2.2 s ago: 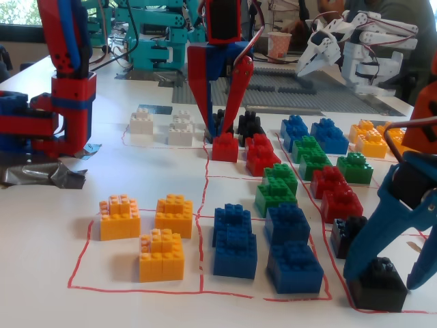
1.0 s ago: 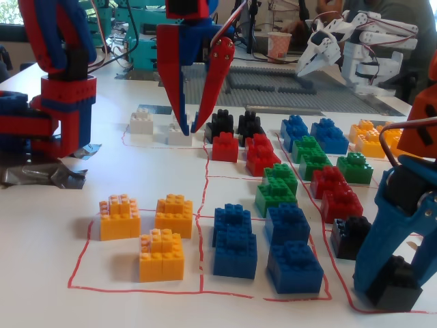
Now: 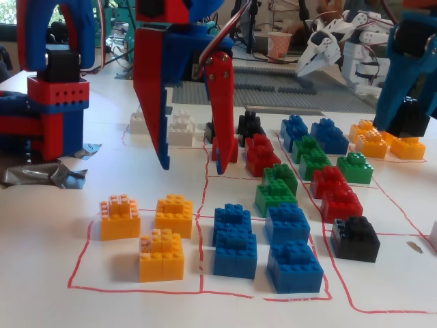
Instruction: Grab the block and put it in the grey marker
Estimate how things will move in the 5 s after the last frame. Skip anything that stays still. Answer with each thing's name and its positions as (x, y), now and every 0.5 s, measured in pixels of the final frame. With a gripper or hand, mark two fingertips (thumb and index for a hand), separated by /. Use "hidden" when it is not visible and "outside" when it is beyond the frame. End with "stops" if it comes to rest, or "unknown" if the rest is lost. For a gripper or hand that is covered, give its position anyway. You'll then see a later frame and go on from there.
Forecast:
black block: (408, 118) (398, 98) (392, 95) (383, 103) (382, 111) (381, 115) stops
blue block: (235, 254) (235, 254) (235, 254) (235, 254) (235, 254) (235, 254) (235, 254) (226, 249) (212, 242) (227, 177) (249, 102)
left gripper: (166, 169)/(221, 174) (182, 196)/(240, 203) (196, 214)/(258, 223) (206, 220)/(269, 230) (206, 223)/(270, 232) (206, 228)/(270, 236) (200, 239)/(265, 250) (194, 241)/(252, 253) (190, 234)/(238, 246) (203, 174)/(252, 179) (225, 104)/(272, 96)
right gripper: (380, 130)/(430, 116) (378, 111)/(415, 99) (375, 105)/(405, 97) (369, 110)/(395, 106) (369, 117)/(394, 115) (361, 115)/(402, 123) (361, 101)/(402, 108) (369, 108)/(392, 110) (376, 130)/(382, 132) (379, 144)/(384, 146) (380, 145)/(385, 148)

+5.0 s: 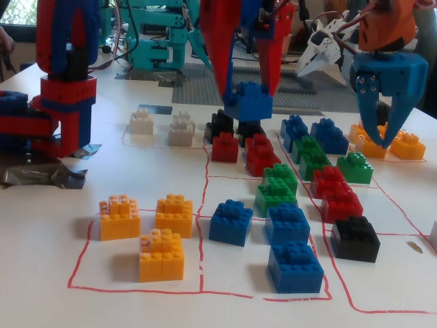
blue block: (249, 102) (231, 64) (186, 49) (162, 56) (158, 73) (154, 89) (154, 98) (155, 101) stops
left gripper: (225, 104)/(272, 96) (216, 63)/(243, 56) (173, 47)/(196, 42) (149, 54)/(174, 51) (145, 72)/(170, 69) (142, 90)/(166, 87) (142, 98)/(167, 96) (144, 97)/(174, 94) (150, 91)/(166, 90) (168, 73)/(176, 71) (190, 61)/(196, 59)
right gripper: (380, 145)/(385, 148) (383, 147)/(388, 150) (392, 143)/(397, 146) (399, 146)/(404, 150) (403, 157)/(407, 161) (407, 167)/(410, 172) stops

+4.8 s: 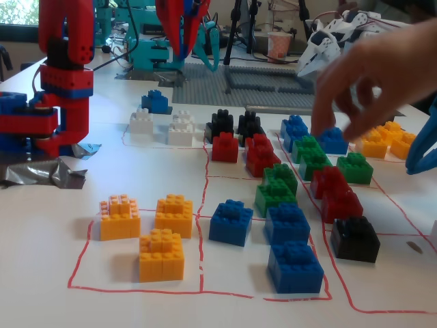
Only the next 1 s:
left gripper: (180, 59)/(185, 57) (206, 64)/(212, 61) (223, 84)/(231, 81)
human hand: (347, 137)/(316, 134) (401, 101)/(367, 98) (365, 66)/(369, 42)

